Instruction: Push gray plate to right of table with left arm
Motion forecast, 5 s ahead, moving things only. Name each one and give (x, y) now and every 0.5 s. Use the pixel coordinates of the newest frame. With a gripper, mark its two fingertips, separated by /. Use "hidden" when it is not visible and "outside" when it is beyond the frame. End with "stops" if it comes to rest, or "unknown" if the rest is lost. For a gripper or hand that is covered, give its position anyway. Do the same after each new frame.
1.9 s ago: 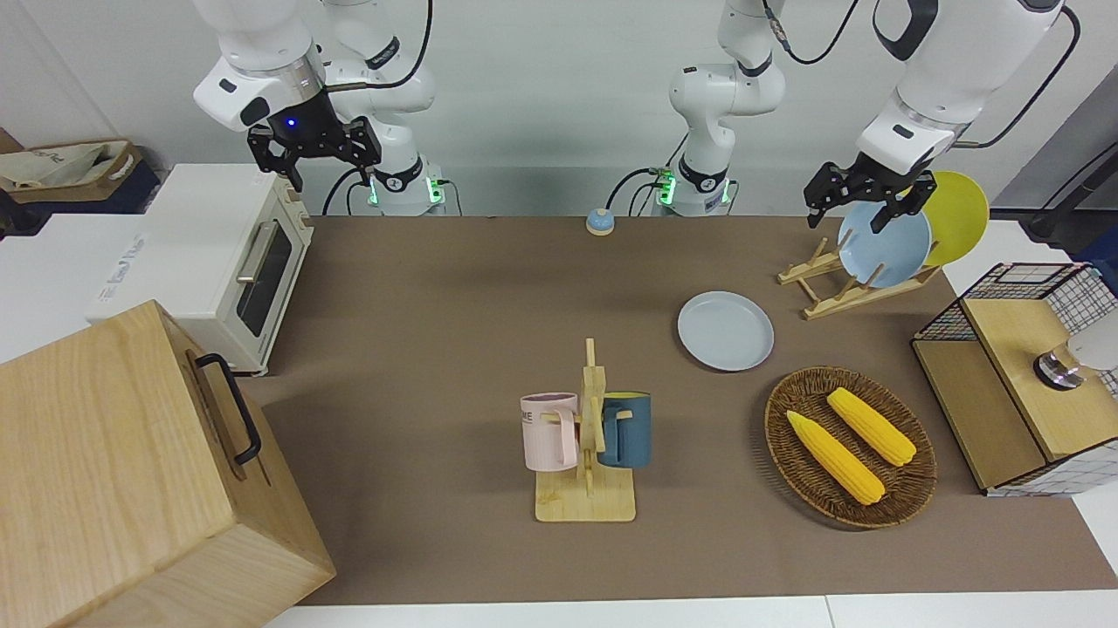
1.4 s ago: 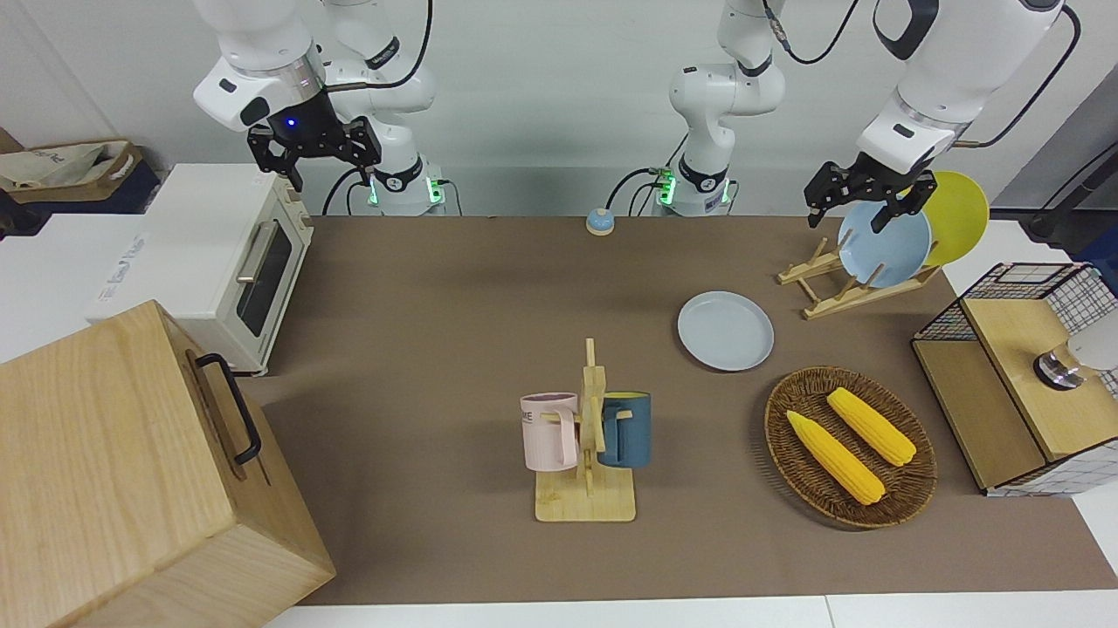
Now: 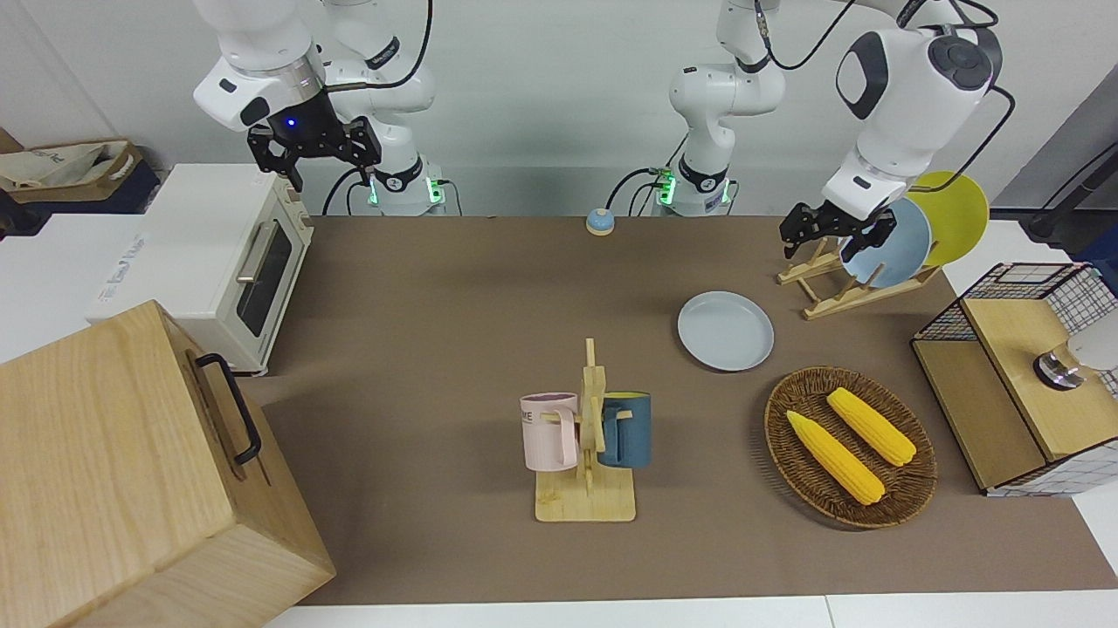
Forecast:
robot's left gripper: (789, 255)/(842, 258) (782, 274)/(833, 277) (776, 286)/(826, 288) (768, 297)/(816, 299) (761, 304)/(808, 305) (754, 312)/(799, 312) (747, 320)/(790, 319) (746, 322)/(788, 322) (746, 323)/(788, 323) (754, 328)/(775, 327) (764, 329)/(766, 329)

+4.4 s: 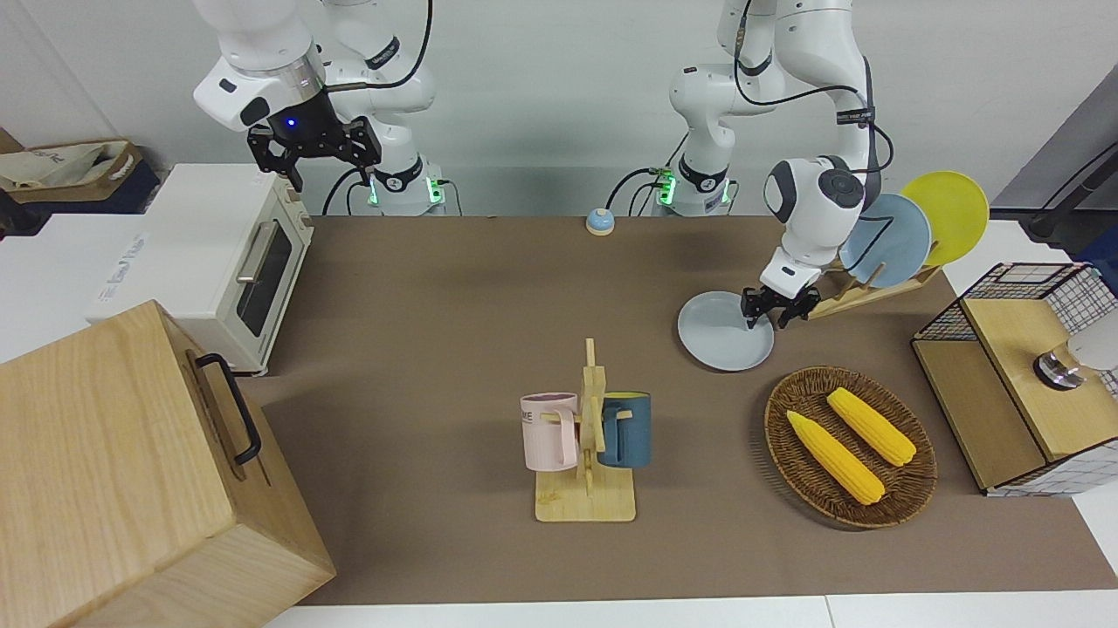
gray plate: (725, 331) (725, 331) (721, 331) (700, 330) (671, 330) (649, 328) (608, 325) (571, 326) (538, 326) (506, 325) (476, 324)
robot's left gripper: (751, 327)/(779, 326) (764, 329)/(766, 329) (764, 329)/(765, 329) (741, 330)/(741, 330) (702, 328)/(703, 328) (674, 324)/(674, 324) (646, 322)/(647, 322) (612, 322)/(612, 321) (574, 321)/(574, 321) (548, 321)/(549, 320) (518, 316)/(519, 316)

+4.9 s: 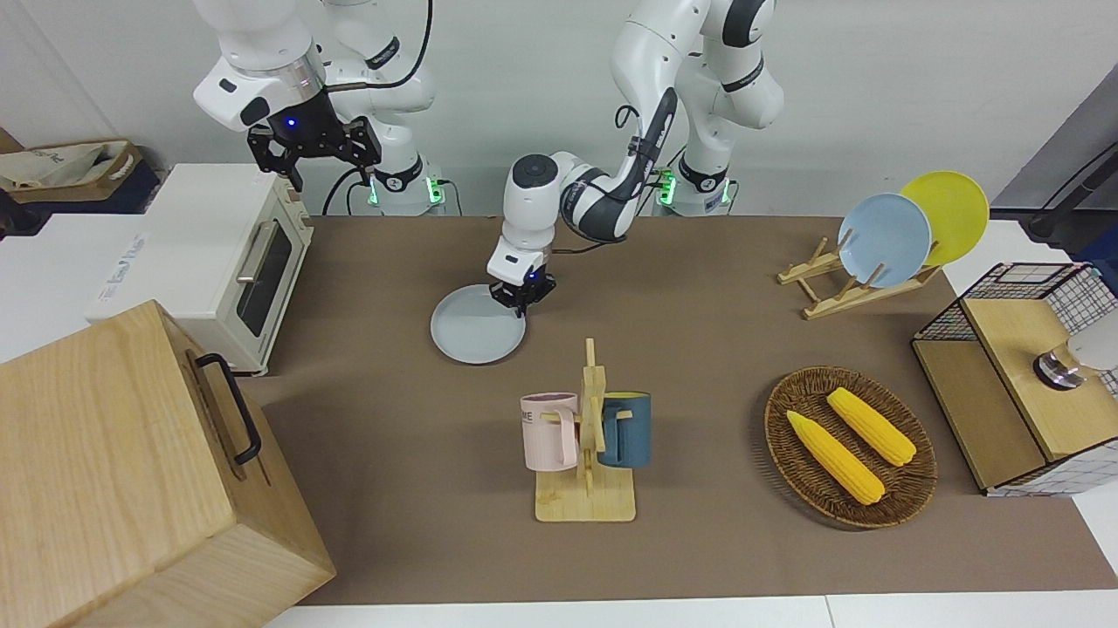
gray plate: (479, 324) (462, 324) (445, 323) stops
robot's left gripper: (522, 317)/(523, 317) (500, 315)/(501, 314) (488, 316)/(488, 316) (486, 317)/(489, 316) (471, 318)/(502, 312) (466, 317)/(508, 308) (484, 313)/(527, 305) (528, 291)/(574, 284) (583, 271)/(631, 266) (663, 253)/(713, 251) (742, 229)/(795, 231)

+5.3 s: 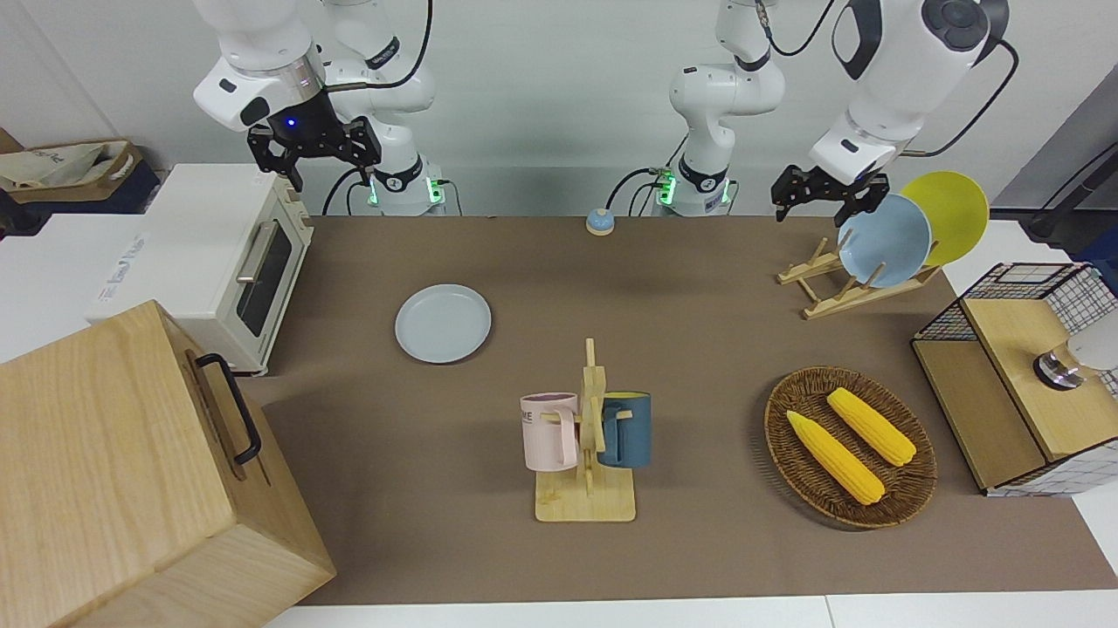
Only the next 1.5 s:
robot's left gripper: (779, 218)/(834, 223) (807, 212)/(862, 218) (808, 218)/(866, 223) (810, 219)/(869, 224)

